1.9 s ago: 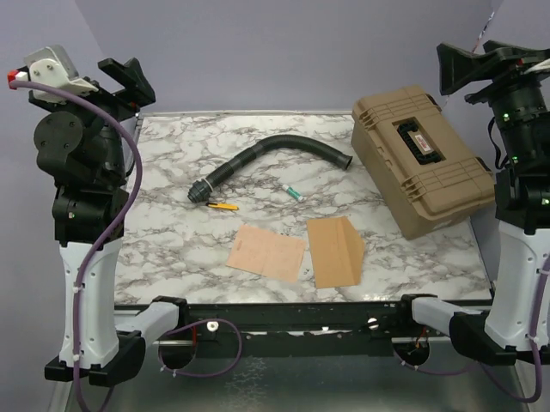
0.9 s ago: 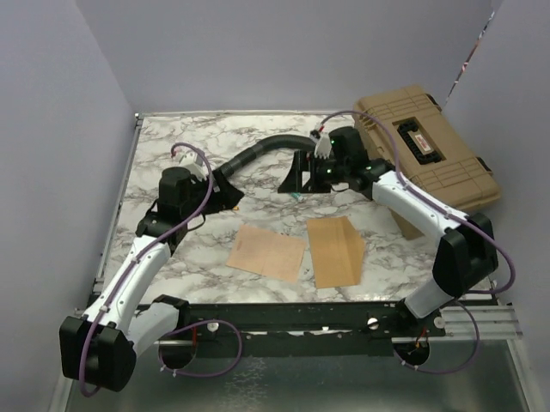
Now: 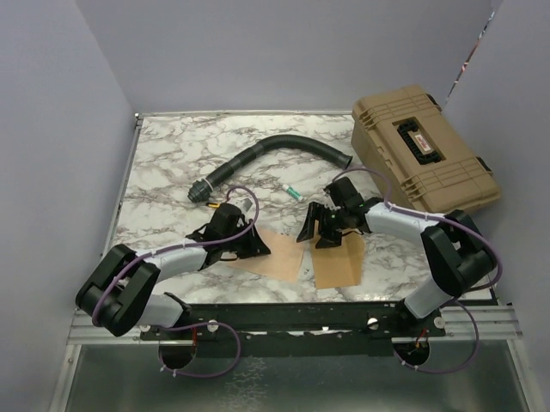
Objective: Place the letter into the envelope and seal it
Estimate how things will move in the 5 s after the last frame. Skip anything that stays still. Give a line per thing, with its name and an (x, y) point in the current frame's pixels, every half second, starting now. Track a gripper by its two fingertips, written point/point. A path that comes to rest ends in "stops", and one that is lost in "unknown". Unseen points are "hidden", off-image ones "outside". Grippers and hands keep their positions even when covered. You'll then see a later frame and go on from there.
peach and cream letter: (266, 253) (266, 254) (261, 254) (256, 255) (253, 254) (250, 251) (264, 220) (290, 177) (305, 173) (305, 173) (296, 171)
robot's left gripper: (271, 251)/(271, 251) (265, 254)/(265, 254) (259, 253)/(259, 253) (250, 255)/(250, 255) (250, 256)/(250, 256) (245, 256)/(245, 256) (236, 193)/(261, 186) (251, 151)/(274, 165) (266, 161)/(281, 175) (282, 173)/(282, 173) (280, 156)/(280, 156)
robot's right gripper: (298, 240)/(314, 246) (293, 246)/(306, 252) (285, 248)/(300, 255) (275, 248)/(288, 255) (270, 244)/(279, 249) (270, 242)/(270, 242) (275, 198)/(275, 198) (303, 168)/(303, 168) (315, 160)/(315, 160) (315, 156)/(315, 156) (293, 179)/(303, 163)

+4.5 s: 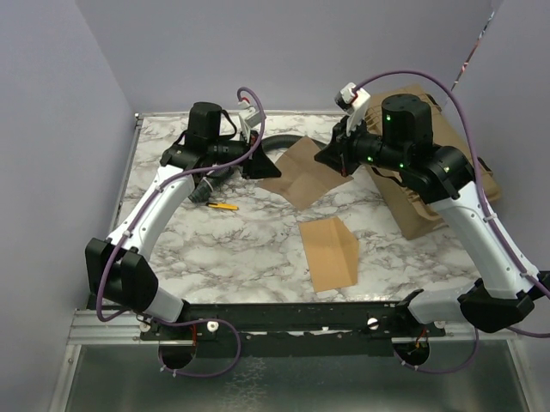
peach and cream letter: (305, 173) (296, 171) (288, 170) (281, 170) (275, 176) (284, 165) (295, 153) (296, 165) (298, 178) stops
robot's left gripper: (282, 173)/(282, 173) (280, 157)/(280, 157) (279, 149)/(279, 149) (278, 151)/(278, 151) (278, 151)/(278, 151) (267, 139)/(277, 151) (243, 99)/(267, 112) (278, 144)/(285, 161) (289, 166)/(291, 176) (289, 180)/(289, 180) (287, 180)/(287, 180)
robot's right gripper: (315, 156)/(315, 156) (293, 178)/(304, 163) (296, 169)/(316, 149) (299, 178)/(316, 165) (290, 179)/(291, 177) (292, 167)/(292, 167) (313, 142)/(313, 142) (311, 150)/(311, 150) (304, 159)/(304, 159) (303, 166)/(303, 166) (314, 155)/(321, 138)

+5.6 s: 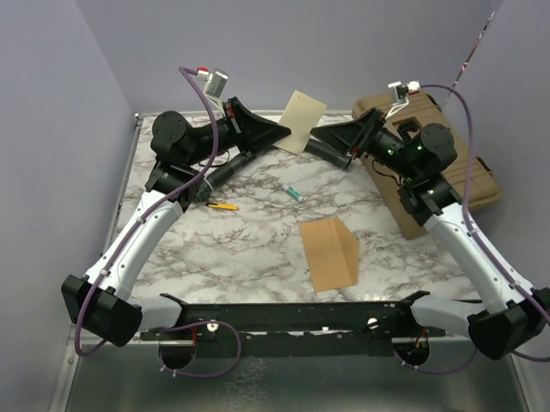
peach and cream letter: (300, 123) (301, 120) (312, 149) (333, 212) (346, 247) (337, 244) (333, 240) (332, 237) (323, 241) (317, 231) (314, 211)
brown envelope: (329, 253) (329, 253) (329, 253) (329, 253) (328, 253) (324, 253) (322, 252) (318, 250) (306, 245) (301, 243) (301, 243)
robot's left gripper: (289, 128)/(289, 128) (292, 122)/(292, 122) (281, 142)/(293, 143) (266, 231)/(285, 227) (271, 246)/(289, 244) (268, 245)/(284, 242) (262, 244)/(278, 240) (266, 239)/(282, 235) (266, 244)/(281, 239) (264, 217)/(284, 211) (294, 185)/(299, 187)
robot's right gripper: (313, 128)/(320, 127) (305, 118)/(304, 118) (308, 133)/(308, 133) (336, 229)/(336, 229) (348, 245)/(348, 245) (334, 250)/(334, 250) (321, 239)/(321, 239) (332, 246)/(332, 246) (317, 250)/(317, 250) (307, 232)/(307, 232) (300, 211)/(300, 211)

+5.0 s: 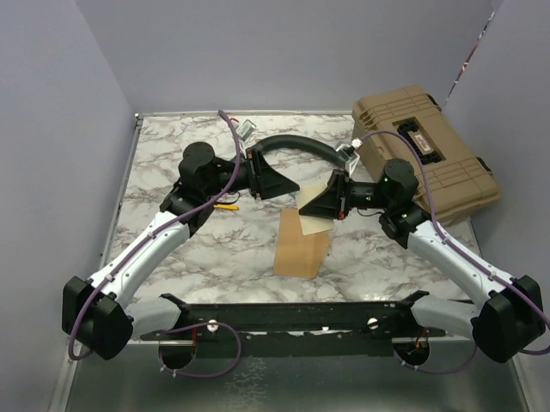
peach and cream letter: (314, 209) (314, 209) (314, 209) (308, 205) (319, 240) (316, 241) (311, 237) (306, 231) (305, 226) (314, 225) (311, 226)
brown envelope: (301, 243) (301, 243) (301, 243) (301, 243) (301, 243) (299, 240) (296, 237) (292, 230) (293, 226) (303, 227) (301, 228)
robot's left gripper: (296, 184)/(299, 187) (306, 192)/(306, 193) (305, 193)/(305, 193) (296, 187)/(299, 192) (264, 220)/(282, 216) (256, 243)/(275, 235) (264, 237)/(279, 231) (267, 237)/(281, 233) (269, 235)/(282, 232) (262, 230)/(278, 227) (272, 228)/(274, 227)
robot's right gripper: (300, 211)/(300, 211) (301, 210)/(301, 210) (307, 214)/(304, 207) (306, 208)/(306, 208) (317, 241)/(317, 241) (317, 248)/(317, 248) (311, 240)/(311, 240) (304, 232)/(304, 232) (297, 225)/(302, 229) (298, 220)/(315, 226) (300, 224)/(312, 228)

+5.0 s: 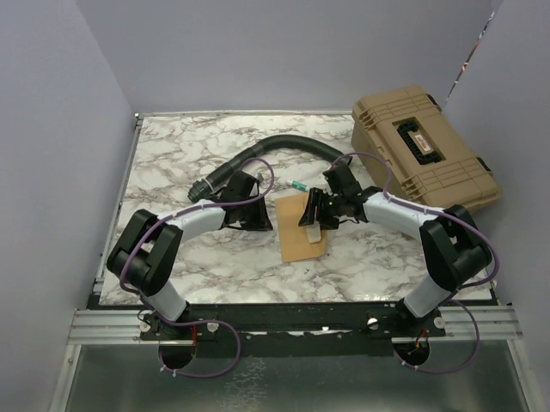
peach and cream letter: (312, 226) (302, 227) (302, 229) (301, 229) (300, 229) (300, 228) (297, 228) (297, 227) (297, 227) hidden hidden
brown envelope: (302, 228) (292, 229) stops
robot's left gripper: (270, 228)/(273, 228) (287, 229)/(287, 229) (282, 239)/(282, 239) (280, 237)/(280, 237) (270, 224)/(280, 224) (258, 228)/(270, 227) (264, 229)/(271, 228) (261, 226)/(271, 224) (262, 222)/(270, 220) (264, 222)/(272, 220) (257, 217)/(269, 215)
robot's right gripper: (300, 224)/(313, 228) (298, 229)/(303, 230) (294, 228)/(306, 232) (300, 231)/(308, 233) (299, 226)/(310, 229) (300, 227)/(309, 229) (291, 227)/(298, 229) (291, 214)/(302, 217) (287, 216)/(299, 219) (278, 218)/(289, 222) (291, 194)/(304, 196)

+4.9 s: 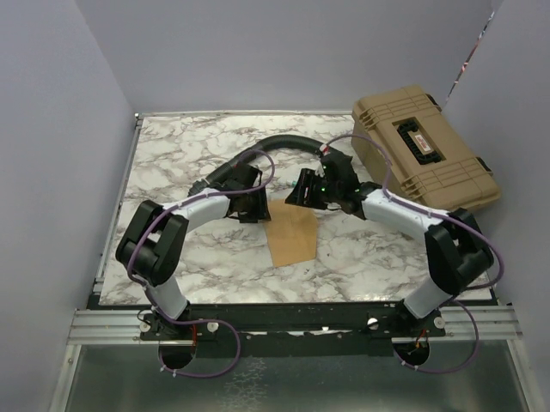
green and white glue stick: (298, 185) (298, 185) (298, 178) (298, 170) (293, 159) (284, 146) (284, 146) (285, 154) (284, 164) (285, 166) (282, 173)
robot's left gripper: (259, 220)/(270, 218) (238, 195)/(257, 192) (234, 199)/(254, 194) (233, 199)/(255, 193) (257, 175)/(277, 170) (290, 156)/(298, 156) (294, 159)/(295, 159) (290, 167)/(291, 168) (283, 174)/(288, 179) (279, 170)/(286, 176) (286, 175)/(287, 176)
robot's right gripper: (287, 200)/(300, 203) (293, 181)/(307, 175) (288, 186)/(297, 177) (293, 182)/(295, 181) (288, 132)/(289, 132) (282, 137)/(283, 137) (281, 139)/(283, 140) (281, 135)/(294, 138) (284, 152)/(287, 153) (282, 160)/(284, 160) (290, 158)/(292, 159)

